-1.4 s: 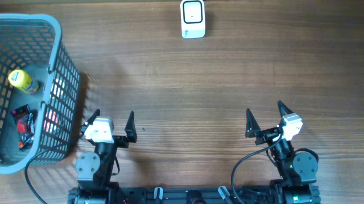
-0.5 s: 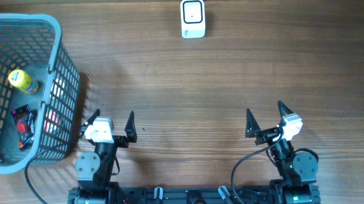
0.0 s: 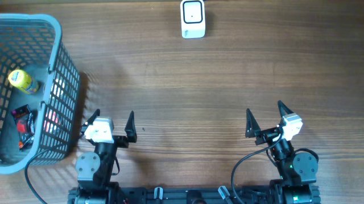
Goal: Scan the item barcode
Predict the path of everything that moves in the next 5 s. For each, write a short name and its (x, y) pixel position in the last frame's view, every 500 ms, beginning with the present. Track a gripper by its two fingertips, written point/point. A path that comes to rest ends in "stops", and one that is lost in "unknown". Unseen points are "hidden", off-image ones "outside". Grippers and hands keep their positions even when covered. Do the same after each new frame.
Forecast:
robot's left gripper: (100, 111)/(130, 112) (99, 111)/(130, 112) (100, 101)/(132, 107) (43, 39)/(85, 32) outside (5, 91)/(19, 66) (8, 89)/(21, 69) (26, 84)/(37, 68) (31, 81)/(39, 71) (24, 77)/(31, 67) outside

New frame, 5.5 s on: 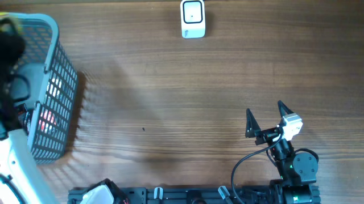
small yellow bottle: (9, 23) hidden hidden hidden hidden hidden hidden (163, 83) stops
robot's left gripper: outside/(10, 23) (116, 27)/(130, 21) (171, 61)/(184, 58) (169, 73)/(178, 64) (164, 97)/(172, 78) (162, 102)/(172, 79) (166, 74)/(196, 63) (9, 52)/(47, 33) outside/(5, 74) (31, 92)/(51, 72) (42, 99)/(62, 80)

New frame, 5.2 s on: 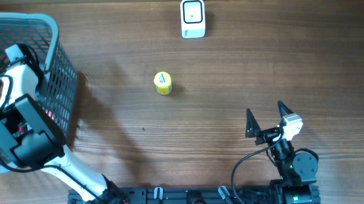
round tin can: hidden hidden hidden hidden (68, 41) (153, 51) (185, 67) (194, 82) (201, 93) stops
robot's left gripper: (44, 101)/(63, 83) (47, 99)/(61, 86) (40, 93)/(54, 79) (8, 65)/(25, 46) (60, 42)/(81, 32) (154, 51)/(175, 58) (189, 70)/(207, 72) (190, 87)/(209, 84) (184, 82)/(209, 77) (141, 8)/(183, 5) outside

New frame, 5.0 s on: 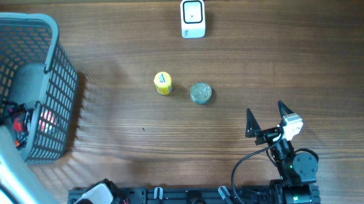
red tissue pack: (48, 120) (48, 120) (48, 120) (54, 117) (43, 102) (30, 61) (123, 45) (179, 88) (182, 114) (182, 123) (183, 122)
robot's left gripper: outside (21, 127)/(31, 100) (42, 136)/(50, 111) (48, 130)/(53, 110) (37, 116)/(42, 97) outside (126, 41)/(143, 30) (176, 86)/(193, 87) (168, 108)/(185, 110) (168, 114)/(194, 117) (118, 54)/(156, 46)

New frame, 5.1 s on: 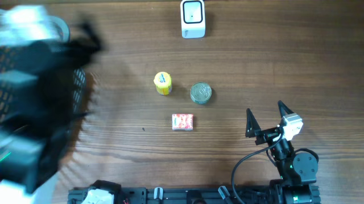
black and red packet with white back: hidden (25, 123) (25, 123) (25, 123) (25, 123) (25, 123) (25, 123) (23, 123) (19, 122) (34, 85) (21, 45)
robot's left gripper: (48, 38)/(89, 17) outside outside outside/(7, 57) outside/(18, 92) outside/(24, 106) (9, 133)/(38, 120) (10, 138)/(22, 131) (13, 132)/(13, 131) (43, 100)/(43, 100) (27, 57)/(27, 57)
robot's right gripper: (248, 109)/(277, 102) (249, 109)/(278, 101) (247, 108)/(275, 98) (240, 57)/(268, 55) (229, 60)/(253, 59) (231, 60)/(255, 60) (232, 60)/(257, 60) (234, 56)/(259, 57) (234, 56)/(260, 57) (236, 56)/(262, 57) (237, 57)/(263, 58)

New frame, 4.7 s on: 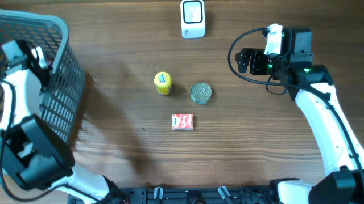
red tissue pack: (183, 122) (183, 122) (183, 122) (183, 122) (183, 122) (179, 137) (174, 156) stops
black and red packet with white back: (43, 62) (7, 33) (56, 27) (126, 31) (168, 76) (183, 102) (185, 107) (185, 107) (185, 107) (185, 107) (180, 110)
robot's left gripper: (56, 82)/(56, 82) (14, 49)/(14, 49) (69, 46)/(69, 46) (133, 48)/(133, 48) (150, 52)/(150, 52) (150, 50)/(150, 51) (155, 64)/(174, 78) (99, 49)/(134, 47) (48, 64)/(88, 50) (48, 71)/(88, 57) (48, 73)/(88, 59)
robot's right gripper: (236, 56)/(262, 57) (237, 58)/(263, 59) (237, 59)/(263, 60) (237, 60)/(263, 61) (237, 60)/(263, 61) (237, 61)/(263, 62) (237, 65)/(263, 67) (217, 81)/(242, 77) (176, 105)/(199, 91) (166, 114)/(186, 97) (168, 108)/(180, 99)

